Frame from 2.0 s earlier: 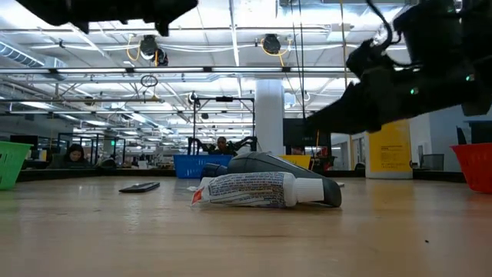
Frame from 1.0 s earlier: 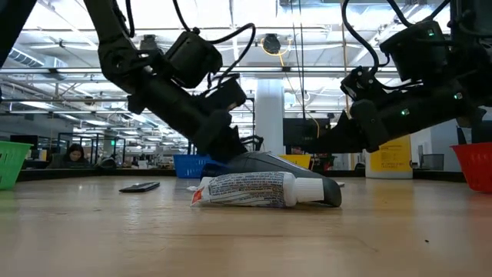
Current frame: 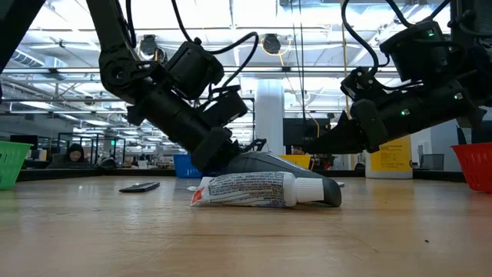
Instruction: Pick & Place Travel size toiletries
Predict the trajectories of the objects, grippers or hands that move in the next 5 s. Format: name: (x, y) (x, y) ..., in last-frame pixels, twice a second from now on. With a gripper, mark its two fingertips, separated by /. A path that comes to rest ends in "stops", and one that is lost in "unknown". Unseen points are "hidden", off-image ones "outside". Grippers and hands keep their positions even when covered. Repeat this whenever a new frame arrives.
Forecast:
comb in clear wrapper: (321, 185) (321, 185) (321, 185) (321, 185) (321, 185) (321, 185) (321, 185) (321, 185) (327, 182) (325, 178) (329, 174)
robot's left gripper: (260, 182)/(261, 185) (239, 161)/(240, 162) (199, 109)/(200, 111) (200, 148)/(201, 149) (206, 151)/(208, 153) (216, 113)/(219, 113) (244, 116)/(242, 112) (280, 171)/(280, 171) (304, 194)/(304, 194) (302, 199)/(302, 199) (296, 174)/(296, 174)
robot's right gripper: (302, 153)/(306, 155) (302, 154)/(306, 155) (303, 154)/(306, 156) (302, 151)/(306, 153) (302, 152)/(306, 154) (302, 153)/(306, 155) (304, 155)/(308, 161) (323, 170)/(327, 181) (302, 177)/(308, 196) (324, 185)/(325, 195) (332, 193)/(332, 194)

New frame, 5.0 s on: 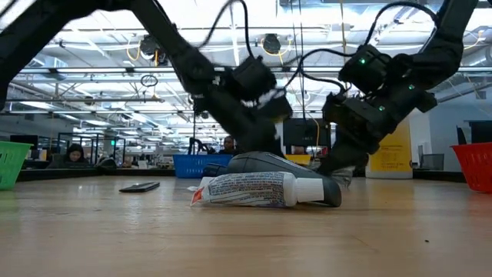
comb in clear wrapper: (329, 174) (316, 169) (305, 165) (303, 164) (281, 153) (194, 127) (91, 123) (8, 119) hidden hidden hidden
robot's left gripper: (296, 174)/(296, 174) (286, 108)/(285, 108) (293, 152)/(295, 152) (292, 156)/(293, 156) (270, 166)/(270, 166) (184, 116)/(184, 116) (50, 62)/(50, 62) outside outside outside (98, 95)/(106, 87)
robot's right gripper: (332, 193)/(332, 194) (309, 170)/(309, 170) (303, 161)/(303, 161) (303, 161)/(303, 161) (293, 134)/(292, 140) (288, 130)/(290, 135) (283, 145)/(286, 148) (275, 116)/(279, 120) (274, 108)/(279, 113) stops

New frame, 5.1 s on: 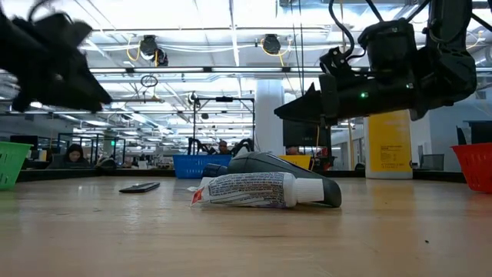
dark blue tube: (229, 177) (229, 177) (229, 177) (229, 177) (229, 177) (256, 163) (253, 127) (257, 133) (260, 143) hidden hidden
robot's left gripper: (105, 111)/(113, 105) (162, 126)/(167, 120) (230, 151)/(231, 148) (243, 164)/(229, 163) (237, 186)/(229, 187) (248, 169)/(247, 171) (245, 129)/(247, 129) (260, 129)/(263, 130) (255, 144)/(255, 148) (264, 141)/(263, 146) (264, 126)/(264, 134)
robot's right gripper: (274, 114)/(279, 117) (275, 119)/(279, 123) (280, 134)/(279, 134) (281, 138)/(280, 138) (281, 140)/(280, 140) (284, 135)/(283, 136) (325, 157)/(329, 159) (324, 146)/(328, 150) stops

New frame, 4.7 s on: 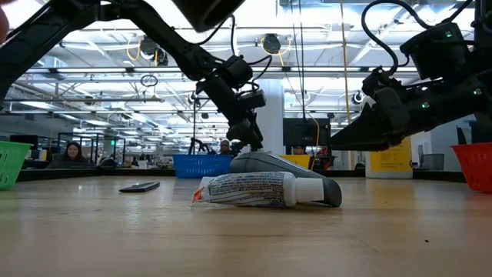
white toothpaste tube: (258, 189) (258, 189) (258, 189) (258, 189) (258, 189) (258, 189) (258, 189) (251, 193) (258, 110) (279, 82) (276, 74)
robot's left gripper: (264, 140)/(263, 147) (262, 99)/(263, 107) (238, 73)/(238, 68) (204, 79)/(201, 63) (205, 96)/(198, 84) (217, 129)/(214, 122) (228, 138)/(230, 134) (226, 136)/(228, 128) (240, 76)/(239, 78) (247, 43)/(240, 40) (262, 78)/(267, 47)
robot's right gripper: (326, 145)/(329, 150) (326, 145)/(329, 150) (331, 139)/(331, 146) (309, 91)/(306, 103) (243, 75)/(232, 85) (220, 114)/(230, 121) (274, 154)/(242, 149) (263, 215)/(250, 202) (259, 119)/(256, 120) (283, 90)/(281, 93) (272, 79)/(271, 81)

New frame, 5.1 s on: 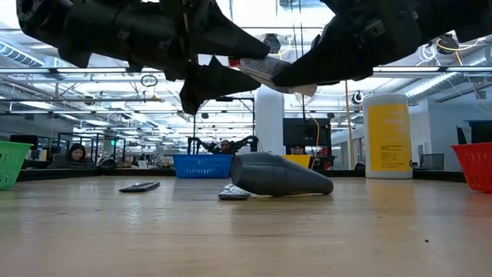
white toothpaste tube: (274, 74) (273, 81) (227, 101) (201, 130) (199, 147) hidden hidden hidden hidden hidden hidden
gray tapered bottle: (278, 176) (278, 176) (278, 176) (278, 176) (278, 176) (278, 176) (278, 176) (278, 176) (278, 176) (280, 177) (292, 167)
robot's left gripper: (262, 78)/(267, 49) (264, 71)/(265, 68) (227, 108)/(228, 107) (196, 122)/(197, 122) (205, 147)/(206, 146) (206, 151)/(208, 151) (211, 109)/(212, 107) (223, 79)/(223, 76) (223, 110)/(223, 106) (230, 163)/(230, 162) (232, 161)/(231, 160)
robot's right gripper: (271, 79)/(270, 80) (272, 84)/(272, 85) (319, 115)/(314, 116) (320, 118)/(314, 120) (321, 118)/(315, 120) (321, 118)/(315, 120) (321, 118)/(315, 120) (317, 123)/(309, 126) (286, 146)/(274, 149) (275, 174)/(262, 172) (276, 174)/(269, 171)

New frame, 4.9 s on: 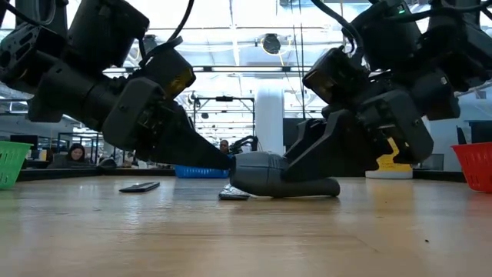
gray tapered bottle: (281, 177) (332, 126) hidden hidden hidden hidden hidden hidden hidden hidden hidden
dark item in shiny wrapper: (236, 192) (236, 192) (236, 192) (236, 192) (236, 192) (236, 192) (236, 192) (236, 192) (236, 192) (244, 191) (274, 188)
robot's left gripper: (232, 161)/(231, 160) (232, 161)/(231, 160) (232, 161)/(232, 160) (232, 161)/(231, 160) (233, 160)/(233, 159) (233, 160)/(233, 159) (236, 157)/(236, 156) (197, 122)/(198, 120) (195, 162)/(197, 162) (234, 173)/(237, 172) (242, 163)/(245, 161)
robot's right gripper: (274, 176)/(265, 174) (324, 122)/(321, 126) outside outside outside outside (400, 42)/(395, 69) (310, 91)/(304, 109) (245, 158)/(239, 166) (244, 197)/(243, 197) (294, 152)/(294, 152)

